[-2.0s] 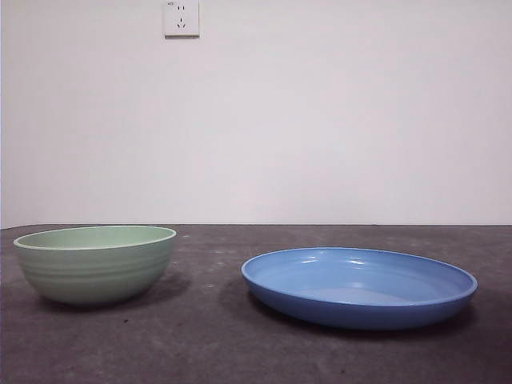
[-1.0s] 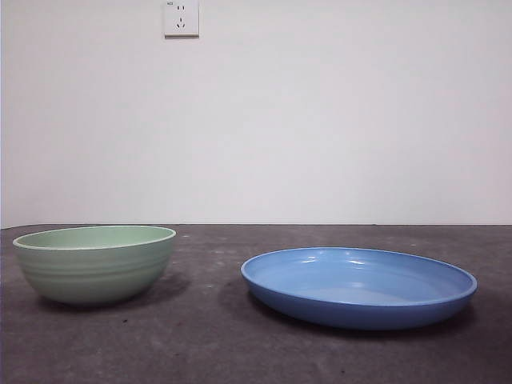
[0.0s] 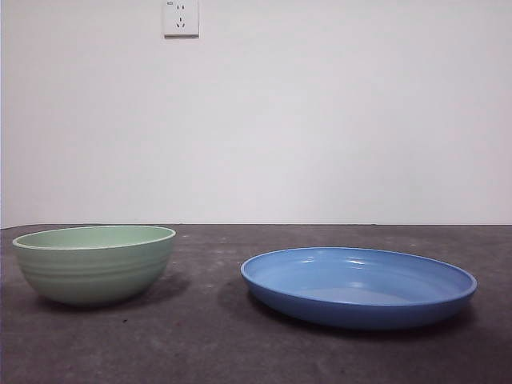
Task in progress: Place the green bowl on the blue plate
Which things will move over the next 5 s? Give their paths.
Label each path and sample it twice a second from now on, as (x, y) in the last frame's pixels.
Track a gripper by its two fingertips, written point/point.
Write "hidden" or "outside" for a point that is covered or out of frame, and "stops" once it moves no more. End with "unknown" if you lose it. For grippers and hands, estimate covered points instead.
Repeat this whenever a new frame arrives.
left gripper: outside outside outside outside outside outside outside (52, 74)/(0, 103) (85, 201)/(5, 228) (94, 264)/(12, 288) (63, 271)/(37, 279)

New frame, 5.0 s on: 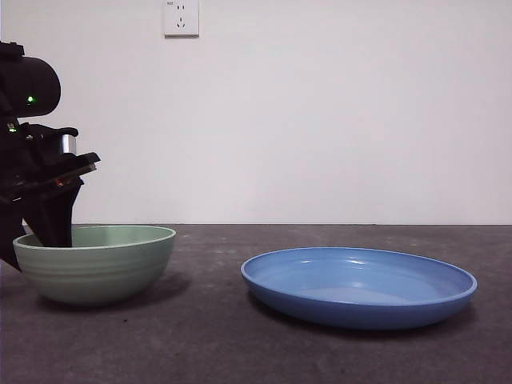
green bowl: (94, 265) (94, 264) (112, 221) (184, 141) (291, 110) (346, 199) (344, 259) stops
left gripper: (64, 270)/(37, 279) (51, 273)/(40, 277) (69, 223)/(59, 228) (141, 147)/(133, 152) (246, 124)/(238, 131) (293, 199)/(285, 205) (291, 257)/(281, 262) (321, 243)/(273, 256) (299, 105)/(223, 133) (242, 0)/(166, 19) outside

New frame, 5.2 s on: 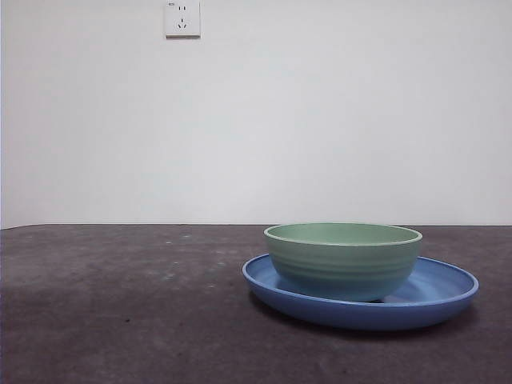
green bowl: (342, 261) (342, 261) (342, 261) (342, 261) (342, 261) (340, 259) (332, 254) (254, 226) (220, 219) (218, 260) (218, 260)
blue plate: (358, 288) (358, 288) (358, 288) (358, 288) (358, 288) (357, 286) (350, 281) (267, 254) (232, 245) (230, 286) (230, 286)
right gripper: outside outside outside (430, 112)/(508, 151) (422, 213)/(483, 249) (419, 271)/(450, 287) (421, 273)/(431, 278) (347, 248)/(355, 252) (316, 243)/(323, 247) (316, 273)/(325, 279) (309, 191)/(338, 211)

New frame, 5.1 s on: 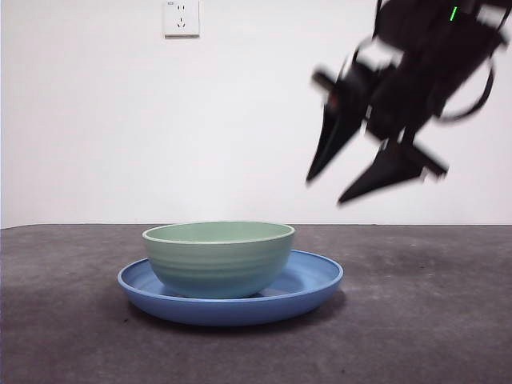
right gripper: (308, 181)/(339, 202) (387, 3)/(462, 66) outside outside outside outside outside outside outside outside outside

